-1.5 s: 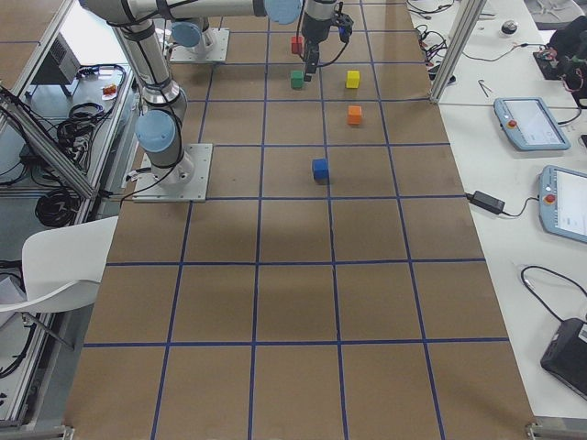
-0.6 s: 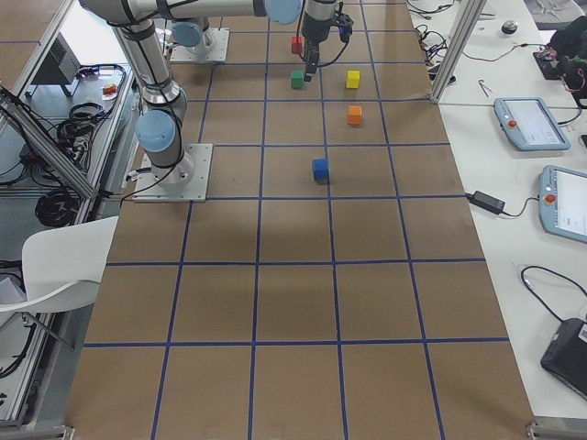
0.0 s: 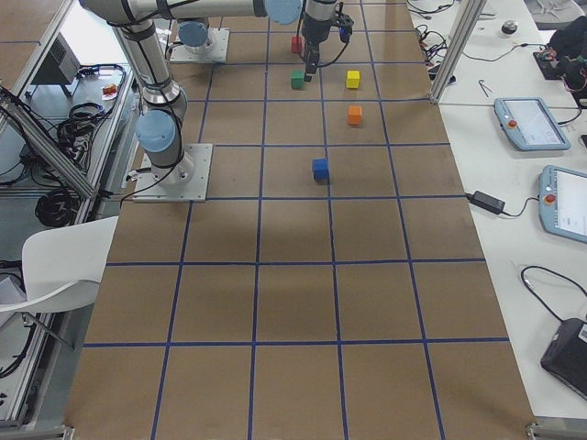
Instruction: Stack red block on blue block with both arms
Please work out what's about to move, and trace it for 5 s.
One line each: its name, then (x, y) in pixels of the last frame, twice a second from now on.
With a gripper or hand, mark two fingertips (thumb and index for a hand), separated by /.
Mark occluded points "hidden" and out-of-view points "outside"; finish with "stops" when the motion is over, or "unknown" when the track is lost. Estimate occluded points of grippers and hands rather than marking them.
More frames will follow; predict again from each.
red block: (297, 45) (298, 45) (299, 44) (306, 48) (319, 55) (324, 68) (325, 86) (326, 96) stops
left gripper: (307, 82)/(309, 74) (307, 82)/(309, 74) (307, 82)/(309, 74) (307, 82)/(309, 75) (307, 82)/(309, 75) (307, 83)/(309, 75) (307, 83)/(309, 76) (309, 83)/(311, 76) (319, 83)/(321, 76) (329, 83)/(330, 76) (331, 86)/(331, 78)
right gripper: (301, 44)/(301, 38) (301, 45)/(301, 39) (301, 46)/(301, 40) (307, 50)/(307, 44) (320, 58)/(320, 51) (326, 69)/(326, 63) (329, 84)/(327, 78) (332, 84)/(330, 77) (330, 63)/(329, 56) (329, 42)/(328, 36) outside

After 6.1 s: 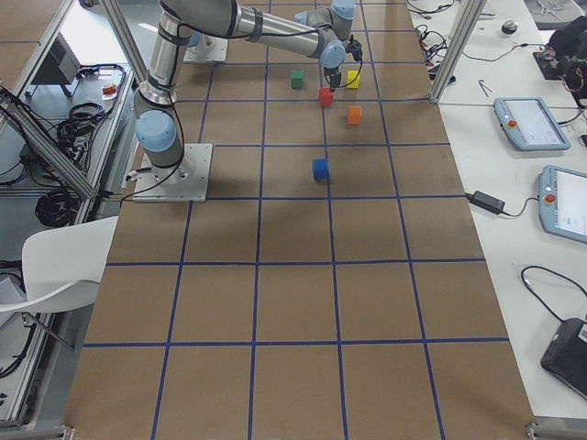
red block: (326, 96) (326, 96) (326, 96) (326, 94) (326, 90) (329, 101) (334, 122) (330, 142) (326, 162) (323, 161) (321, 160)
left gripper: (332, 92)/(331, 83) (331, 95)/(330, 87) (329, 98)/(328, 90) (329, 98)/(328, 90) (329, 94)/(329, 87) (333, 105)/(332, 97) (338, 125)/(337, 117) (334, 146)/(333, 138) (329, 167)/(328, 158) (326, 165)/(326, 157) (324, 164)/(323, 156)
human hand: outside outside (512, 26)/(503, 23) (515, 27)/(505, 24) (520, 29)/(510, 27) (523, 29)/(512, 28) (523, 29)/(512, 28) (524, 32)/(514, 30) stops

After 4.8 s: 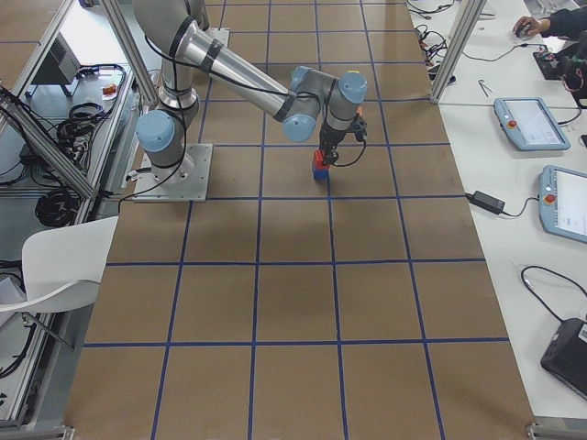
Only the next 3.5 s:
left gripper: (325, 164)/(324, 156) (323, 165)/(322, 156) (322, 155)/(321, 146) (319, 139)/(320, 130) (317, 124)/(319, 115) (314, 106)/(316, 97) (311, 86)/(313, 79) (310, 87)/(312, 79)

